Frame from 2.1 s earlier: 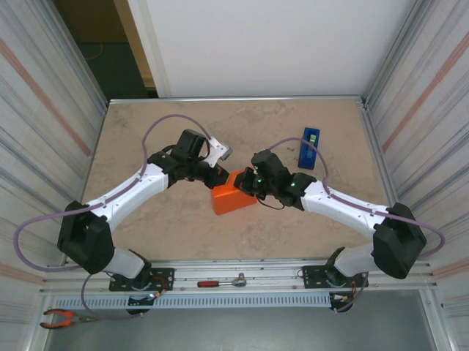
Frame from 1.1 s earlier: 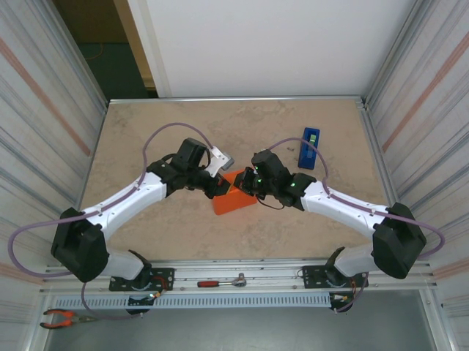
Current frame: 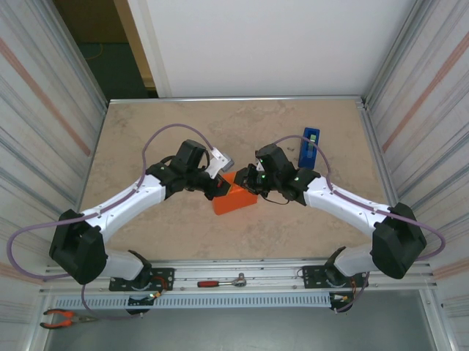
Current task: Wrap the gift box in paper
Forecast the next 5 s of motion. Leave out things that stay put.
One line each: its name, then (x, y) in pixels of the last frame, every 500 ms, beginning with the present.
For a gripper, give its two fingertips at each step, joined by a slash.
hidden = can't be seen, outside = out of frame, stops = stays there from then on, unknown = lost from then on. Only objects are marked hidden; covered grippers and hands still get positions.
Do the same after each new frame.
robot's right gripper: (235, 180)/(238, 182) (236, 180)/(240, 182) (237, 179)/(241, 182) (249, 168)/(250, 169) (233, 166)/(233, 166) (232, 174)/(232, 174) (232, 174)/(232, 174) (232, 175)/(232, 175) (233, 179)/(233, 179) (234, 185)/(234, 185) (233, 189)/(233, 189)

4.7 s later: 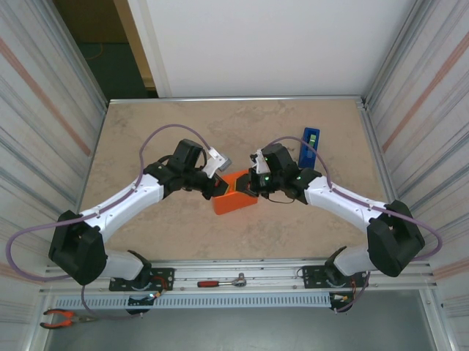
robot's right gripper: (234, 188)/(234, 188) (233, 191)/(233, 191) (234, 193)/(234, 193) (237, 201)/(237, 201) (243, 204)/(243, 204) (240, 201)/(240, 201) (238, 187)/(238, 187) (237, 190)/(237, 190) (238, 192)/(238, 192) (240, 197)/(240, 197) (239, 196)/(239, 196)

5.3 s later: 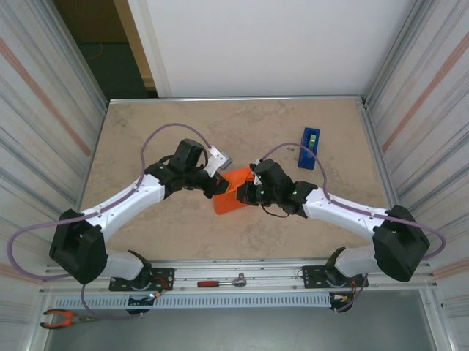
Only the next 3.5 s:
orange wrapped gift box: (235, 190) (235, 190) (235, 190) (235, 190) (235, 190) (234, 184) (232, 171) (229, 159)
robot's left gripper: (230, 186)/(231, 186) (230, 186)/(230, 186) (224, 179)/(228, 182) (207, 183)/(217, 188) (216, 216)/(225, 220) (224, 203)/(232, 206) (189, 153)/(203, 152) (140, 168)/(165, 167)
robot's right gripper: (237, 194)/(237, 194) (244, 195)/(244, 195) (254, 189)/(254, 189) (247, 176)/(247, 176) (258, 207)/(262, 207) (249, 194)/(252, 195) (244, 159)/(261, 164) (327, 166)/(352, 175)

